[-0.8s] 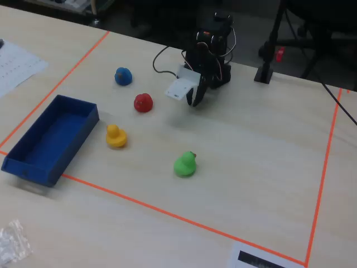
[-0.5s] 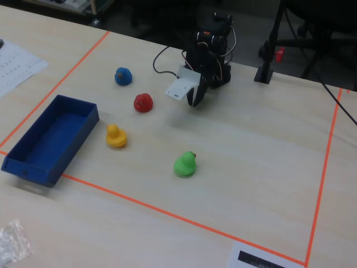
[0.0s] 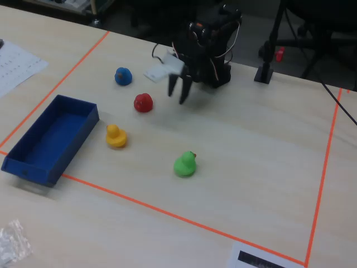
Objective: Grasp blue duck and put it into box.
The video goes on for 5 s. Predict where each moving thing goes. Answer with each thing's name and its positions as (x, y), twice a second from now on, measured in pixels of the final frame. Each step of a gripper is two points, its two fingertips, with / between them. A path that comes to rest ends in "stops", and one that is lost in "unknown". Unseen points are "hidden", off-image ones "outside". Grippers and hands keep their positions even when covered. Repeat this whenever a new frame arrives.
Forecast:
blue rubber duck: (123, 76) (123, 76) (123, 76) (123, 76) (123, 75) (113, 71) (69, 83) (66, 107) (63, 132) (61, 146) (61, 146)
black robot gripper: (181, 104)/(170, 97) (99, 54)/(101, 40) (112, 69)/(112, 53) (120, 79)/(118, 63) (118, 75)/(118, 68) (106, 71)/(107, 67) (59, 81)/(60, 77) (107, 92)/(106, 89) (156, 102)/(153, 101) (189, 108)/(185, 108) (197, 107)/(194, 107)

